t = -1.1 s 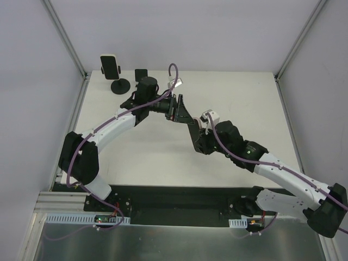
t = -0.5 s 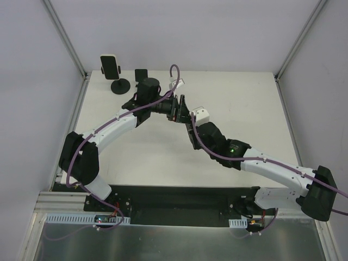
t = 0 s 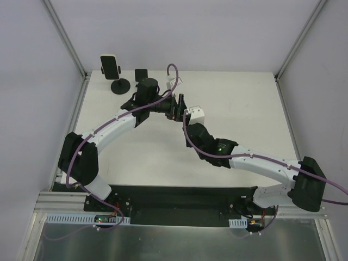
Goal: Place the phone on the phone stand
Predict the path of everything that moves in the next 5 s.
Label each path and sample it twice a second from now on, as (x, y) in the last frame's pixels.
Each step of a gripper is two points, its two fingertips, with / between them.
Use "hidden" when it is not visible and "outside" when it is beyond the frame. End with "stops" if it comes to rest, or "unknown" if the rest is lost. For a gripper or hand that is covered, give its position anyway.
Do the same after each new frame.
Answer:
black phone with pink edge: (189, 131) (175, 128) (160, 114) (144, 104) (144, 70) (142, 73) (142, 73) (140, 75) stops
robot's left gripper: (190, 118)/(196, 120) (183, 119)/(191, 121) (154, 106)/(166, 106) (138, 99)/(153, 100) (137, 59)/(152, 62) (134, 64)/(149, 65) (134, 65)/(148, 65) (135, 68)/(148, 68) (132, 69)/(145, 66) stops
robot's right gripper: (187, 132)/(188, 131) (174, 129)/(194, 124) (201, 95)/(219, 99) (210, 90)/(225, 95) (216, 86)/(229, 91) (219, 85)/(232, 90) (220, 84)/(232, 89) stops

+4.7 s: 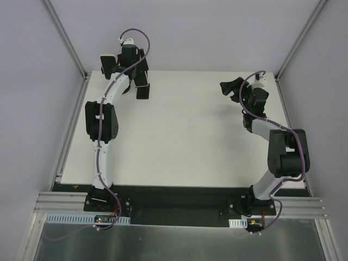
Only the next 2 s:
robot's left gripper: (132, 68)/(145, 65) (134, 68)/(147, 67) (134, 68)/(147, 66) (134, 70)/(151, 68) (134, 71)/(151, 70)

